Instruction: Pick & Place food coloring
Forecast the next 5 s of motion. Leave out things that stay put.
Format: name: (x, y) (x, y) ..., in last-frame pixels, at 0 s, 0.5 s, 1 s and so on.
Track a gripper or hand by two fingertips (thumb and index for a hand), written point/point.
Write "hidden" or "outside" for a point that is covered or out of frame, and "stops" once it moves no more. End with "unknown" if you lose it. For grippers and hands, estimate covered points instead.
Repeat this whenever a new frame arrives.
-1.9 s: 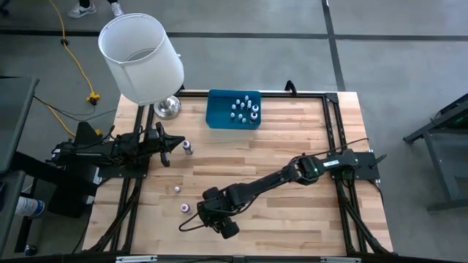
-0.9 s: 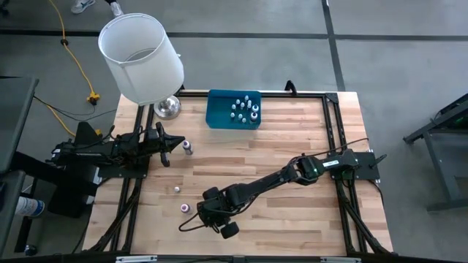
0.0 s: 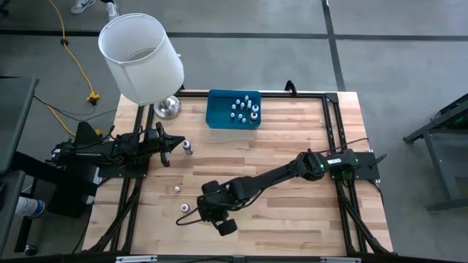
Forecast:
human hand: outside outside outside outside (250, 255)/(252, 240) (247, 253)/(250, 239) (240, 249)/(245, 238) (237, 248)/(240, 238) stops
robot's right gripper: (211, 216)/(210, 213) (210, 183)/(210, 180) (215, 124)/(215, 121) (232, 95)/(233, 92) (234, 97)/(236, 96) (238, 101)/(241, 100) (236, 106)/(239, 105) (239, 107)/(241, 106) (236, 110)/(238, 109) stops

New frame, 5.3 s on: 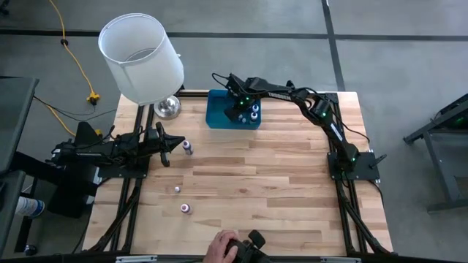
human hand: (235, 248)/(238, 237) (238, 251)/(241, 239) (251, 262)/(256, 255) outside outside outside outside outside outside outside outside
robot's right gripper: (235, 113)/(239, 109) (234, 109)/(239, 105) (231, 101)/(235, 96) (224, 115)/(224, 108) (216, 137)/(215, 129) (199, 144)/(198, 136) (193, 148)/(193, 140) (190, 148)/(190, 136) (184, 148)/(185, 136) (184, 152)/(184, 140) (183, 150)/(184, 141)

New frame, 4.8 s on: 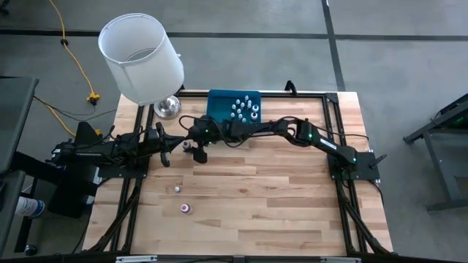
robot's right gripper: (183, 151)/(183, 140) (183, 149)/(183, 142) (183, 148)/(183, 143) (186, 142)/(187, 137) (195, 126)/(197, 121) (204, 105)/(208, 101) (212, 86)/(216, 84) (212, 88)/(216, 87) stops

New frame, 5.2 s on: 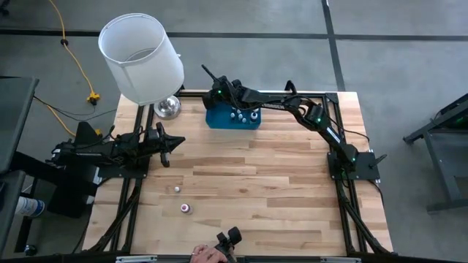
human hand: (220, 262)/(226, 258) (227, 258)/(223, 260) (232, 256)/(221, 261) outside outside outside outside outside outside outside outside
robot's right gripper: (212, 90)/(217, 88) (210, 81)/(215, 77) (204, 108)/(206, 99) (216, 150)/(213, 139) (213, 187)/(211, 176) (194, 204)/(190, 193) (193, 212)/(189, 201) (187, 214)/(184, 203) (185, 213)/(182, 202) (182, 214)/(179, 203) (182, 214)/(180, 205)

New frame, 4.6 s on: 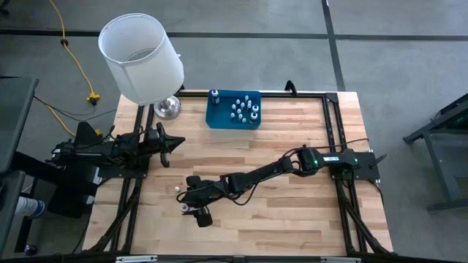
robot's right gripper: (182, 214)/(179, 203) (183, 215)/(181, 206) (181, 211)/(181, 206) (184, 184)/(186, 178) (194, 152)/(197, 148) (198, 123)/(201, 118) (209, 95)/(213, 91) (208, 90)/(213, 87) (209, 92)/(214, 90) (213, 96)/(218, 95) (212, 103)/(217, 102)

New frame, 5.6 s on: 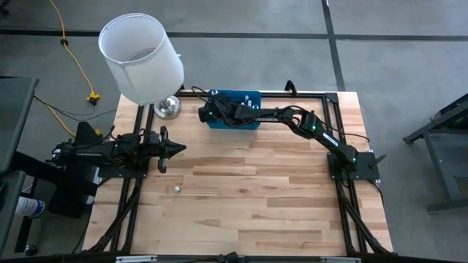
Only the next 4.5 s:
robot's right gripper: (210, 106)/(217, 104) (208, 107)/(215, 104) (207, 106)/(214, 103) (205, 99)/(212, 95) (224, 113)/(227, 106) (255, 118)/(255, 118) (289, 127)/(289, 127) (292, 143)/(292, 143) (290, 146)/(290, 146) (288, 145)/(288, 145)

